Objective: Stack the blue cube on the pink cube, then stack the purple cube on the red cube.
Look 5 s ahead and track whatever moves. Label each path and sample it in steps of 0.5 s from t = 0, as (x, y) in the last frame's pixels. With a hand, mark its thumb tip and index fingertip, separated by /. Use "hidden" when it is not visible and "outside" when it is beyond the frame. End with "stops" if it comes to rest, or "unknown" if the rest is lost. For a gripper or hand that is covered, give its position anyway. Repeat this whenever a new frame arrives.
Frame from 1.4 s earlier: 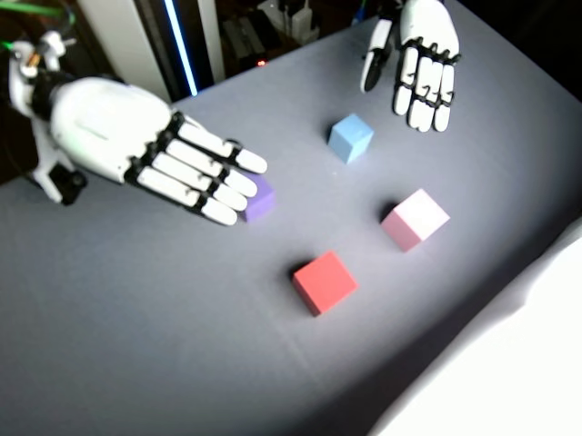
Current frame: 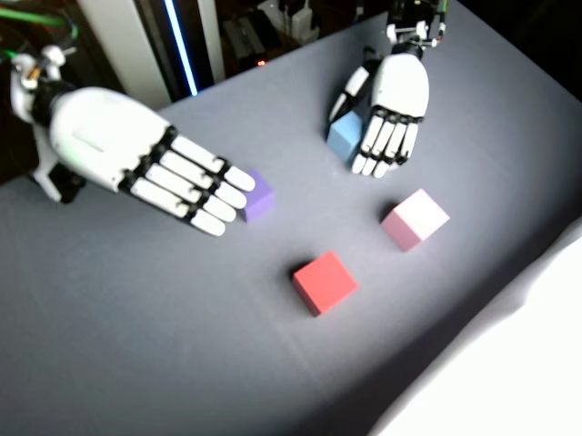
light blue cube: (348, 137) (393, 138) (430, 157) (436, 186) (439, 198) (444, 202) stops
purple cube: (253, 195) (253, 195) (253, 195) (253, 195) (253, 195) (253, 195) (253, 195) (253, 195) hidden (321, 258) (327, 279)
left robot hand: (194, 158)/(252, 184) (193, 158)/(251, 184) (193, 158)/(251, 184) (195, 158)/(252, 183) (195, 158)/(253, 183) (204, 159)/(258, 185) (220, 165)/(270, 193) (236, 181)/(288, 207) (256, 190)/(306, 215) (298, 242)/(352, 280) (296, 246)/(380, 302)
right robot hand: (332, 120)/(356, 171) (376, 117)/(403, 170) (412, 135)/(442, 188) (416, 168)/(448, 218) (406, 180)/(460, 233) (398, 140)/(469, 178) (395, 85)/(467, 96) (402, 81)/(462, 88) (402, 78)/(465, 89) (401, 80)/(464, 92) (400, 82)/(459, 96)

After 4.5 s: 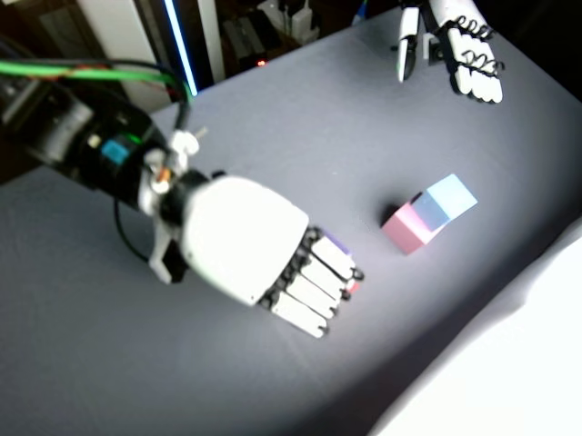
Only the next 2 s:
purple cube: (321, 258) (327, 279) stops
left robot hand: (298, 242)/(352, 280) (296, 246)/(380, 302) (298, 215)/(381, 266) (211, 145)/(294, 174) (145, 98)/(229, 114)
right robot hand: (401, 80)/(464, 92) (400, 82)/(459, 96) (398, 83)/(458, 95) (403, 60)/(473, 59) (407, 44)/(485, 32)

